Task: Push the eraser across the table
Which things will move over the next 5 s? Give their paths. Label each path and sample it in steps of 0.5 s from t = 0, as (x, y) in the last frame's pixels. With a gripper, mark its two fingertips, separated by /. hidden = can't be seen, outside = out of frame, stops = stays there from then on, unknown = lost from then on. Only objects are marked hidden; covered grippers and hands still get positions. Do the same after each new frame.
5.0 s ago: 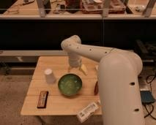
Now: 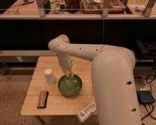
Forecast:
robot's right gripper: (73, 76)/(65, 76) (70, 75)/(62, 75) (65, 76)/(57, 76) (64, 77)/(56, 77) (60, 78)/(52, 78) (61, 79)/(52, 79) (61, 83)/(53, 83) (60, 82)/(51, 83) (59, 81)/(50, 82) (57, 85)/(48, 86) (56, 87)/(47, 88)

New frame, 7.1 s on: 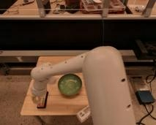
robot's right gripper: (35, 103)/(33, 102) (29, 103)/(27, 103) (38, 101)/(37, 101) (41, 98)/(40, 98) (38, 94)/(37, 94) (36, 95)/(35, 95) (34, 96)/(33, 96) (35, 97)/(28, 98) (38, 98)/(31, 98) (39, 99)/(32, 100) (41, 96)/(34, 96)

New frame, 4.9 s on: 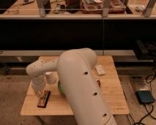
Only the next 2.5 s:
robot's right gripper: (41, 96)/(34, 97) (41, 98)/(34, 98) (42, 98)/(35, 99) (39, 99)/(38, 99) (37, 94)/(36, 94) (36, 92)/(35, 92)

